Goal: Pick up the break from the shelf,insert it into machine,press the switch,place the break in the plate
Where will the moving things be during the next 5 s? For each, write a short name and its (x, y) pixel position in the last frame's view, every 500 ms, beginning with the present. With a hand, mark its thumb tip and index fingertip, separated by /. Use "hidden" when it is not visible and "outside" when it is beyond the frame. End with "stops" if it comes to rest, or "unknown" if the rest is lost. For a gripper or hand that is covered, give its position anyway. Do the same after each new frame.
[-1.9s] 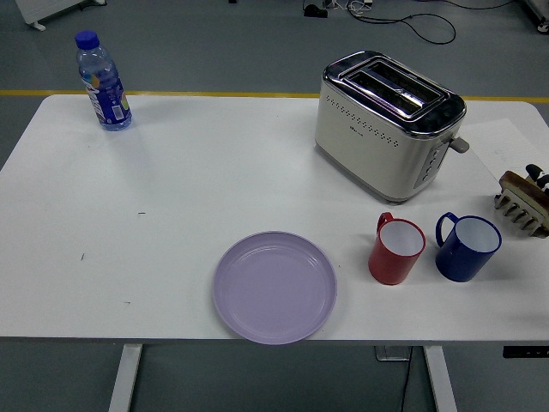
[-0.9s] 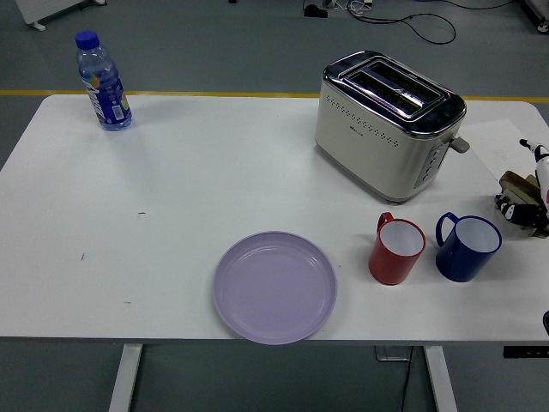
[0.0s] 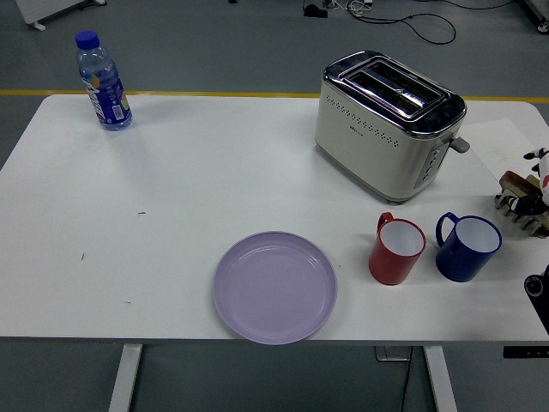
slice of bread: (524, 198) (524, 197) (525, 194) (534, 174) (547, 101) (537, 35) (483, 27) (425, 35) (398, 42) (403, 50) (406, 56)
black and white robot hand: (506, 199)/(524, 157) (510, 197)/(522, 165) (520, 187)/(527, 165) (525, 180)/(529, 165) outside outside (468, 0)/(476, 0) (438, 1)/(447, 0) (409, 6)/(418, 0) (412, 15)/(419, 2) (413, 23)/(415, 6)

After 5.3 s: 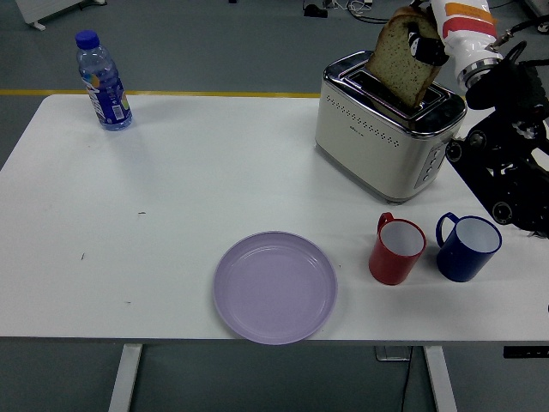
slice of bread: (405, 58) (402, 55) (401, 67) (392, 81) (377, 94) stops
black and white robot hand: (412, 25)/(412, 8) (409, 21)/(411, 5) (407, 33)/(406, 16) (398, 51)/(402, 19) (383, 70)/(402, 3) (434, 43)/(470, 0) (498, 100)/(490, 80) (498, 131)/(487, 114) (487, 145)/(474, 131) (479, 151)/(463, 140) (473, 157)/(456, 147)

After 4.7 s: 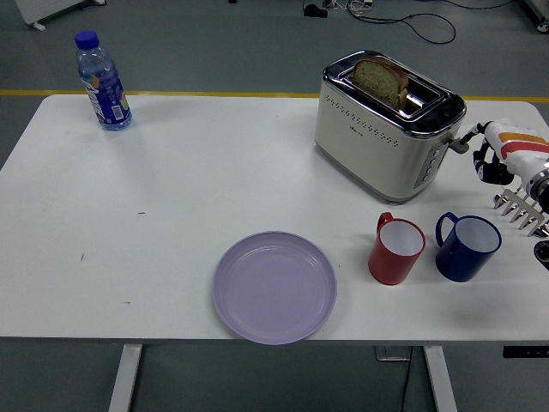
slice of bread: (377, 94) (380, 98) (376, 106) (374, 112) (376, 106) stops
gray toaster lever: (459, 146) (456, 153) (452, 161) (449, 167) (453, 158) stops
black and white robot hand: (477, 153)/(460, 142) (471, 160)/(454, 149) (467, 169)/(451, 159) (468, 176)/(451, 166) (484, 168)/(469, 162) (510, 159)/(496, 152) (518, 147)/(503, 140) (525, 112)/(515, 91) outside outside outside

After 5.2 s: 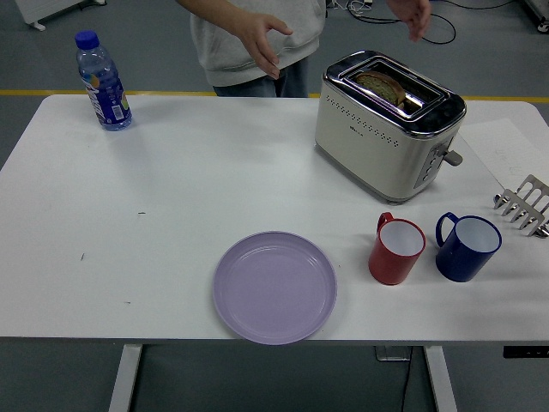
slice of bread: (376, 106) (376, 106) (378, 94) (388, 79) (386, 89) stops
gray toaster lever: (453, 158) (451, 159) (461, 145) stops
black and white robot hand: outside outside outside outside outside outside outside outside (446, 53)/(470, 11) (390, 75)/(411, 24) (370, 74)/(389, 28)
human hand on the left: (291, 33)/(278, 64) (363, 51)/(320, 86) (355, 53)/(319, 84) (381, 39)/(368, 58) (374, 46)/(355, 62) (303, 58)/(289, 71) (273, 28)/(267, 33) outside outside outside outside
human hand on the right: (400, 12)/(418, 36) (454, 101)/(454, 180) (456, 109)/(458, 164) (458, 108)/(450, 159) (459, 108)/(448, 158) (462, 107)/(448, 165) (450, 91)/(458, 114) (349, 62)/(355, 64) (256, 70)/(263, 68) outside (17, 34)/(27, 35)

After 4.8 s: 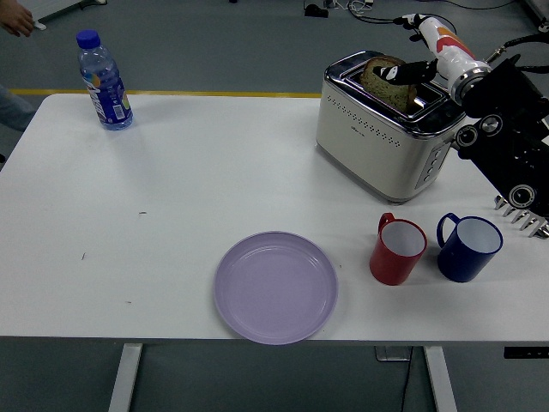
slice of bread: (385, 91) (385, 91) (384, 92) (383, 92) (384, 92) (392, 81) (425, 26) (421, 3) (356, 54) (286, 154) (257, 230)
black and white robot hand: (374, 70)/(394, 21) (364, 81)/(381, 39) (364, 88)/(376, 53) (367, 86)/(381, 56) (376, 83)/(387, 56) (391, 66)/(397, 42) (421, 12)/(429, 7) outside (343, 47)/(362, 23) (299, 119)/(314, 95) (262, 197)/(274, 174)

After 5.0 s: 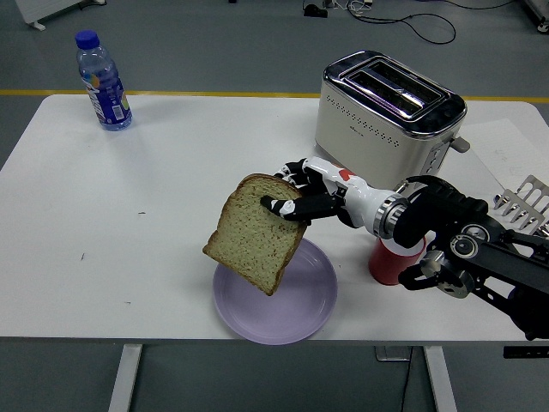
slice of bread: (256, 233) (260, 255) (265, 271) (258, 277) (265, 267) (266, 272) stops
black and white robot hand: (262, 200)/(274, 178) (264, 224)/(276, 203) (267, 241)/(278, 220) (260, 251)/(268, 226) (265, 245)/(265, 215) (264, 233)/(254, 181) (254, 153)/(249, 68) (357, 43)/(386, 7) outside outside outside

